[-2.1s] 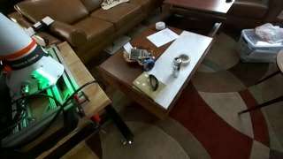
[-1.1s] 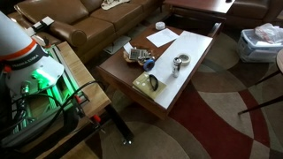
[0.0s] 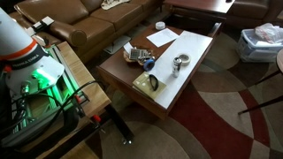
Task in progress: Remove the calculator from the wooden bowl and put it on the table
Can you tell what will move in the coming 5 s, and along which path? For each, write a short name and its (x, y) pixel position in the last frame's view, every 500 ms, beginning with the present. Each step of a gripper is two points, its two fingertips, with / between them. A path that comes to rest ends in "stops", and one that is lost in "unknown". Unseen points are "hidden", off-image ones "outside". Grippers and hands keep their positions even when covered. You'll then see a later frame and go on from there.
gripper: outside (113, 8)/(115, 4) (123, 25)/(128, 23) (125, 25)/(129, 23) (130, 38)/(134, 36) (130, 44)/(133, 44) (133, 44)/(136, 43) (137, 48)/(140, 46) (138, 50)/(139, 49) (137, 49)/(139, 48) (136, 46)/(139, 45)

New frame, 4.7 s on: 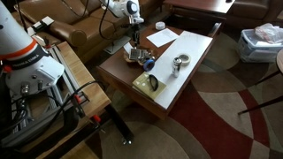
grey calculator: (138, 54) (138, 54) (138, 54) (139, 54) (140, 44) (140, 36) (134, 33) (128, 31) (127, 31) (125, 34) (123, 37)
blue tape roll: (149, 65) (149, 65) (149, 66) (148, 66) (146, 70) (144, 73) stops
flat white strip: (131, 50) (131, 50) (131, 51) (132, 51) (137, 50) (141, 50) stops
gripper: (137, 46)/(139, 44) (136, 49)/(139, 48) (135, 53)/(138, 52) (136, 53)/(137, 53) (137, 42)/(138, 42) (139, 35)/(140, 35) (135, 30)/(135, 31) (126, 29)/(125, 29) (125, 30)/(125, 30) (123, 31)/(123, 31) (121, 35)/(121, 36)

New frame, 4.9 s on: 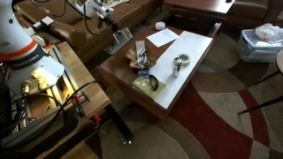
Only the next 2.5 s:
grey calculator: (123, 36) (123, 40) (123, 43) (125, 46) (127, 50) (127, 52)
gripper: (121, 34)/(121, 35) (122, 39)/(121, 39) (122, 41)/(121, 42) (123, 43)/(123, 44) (124, 42)/(122, 44) (125, 36)/(122, 39)

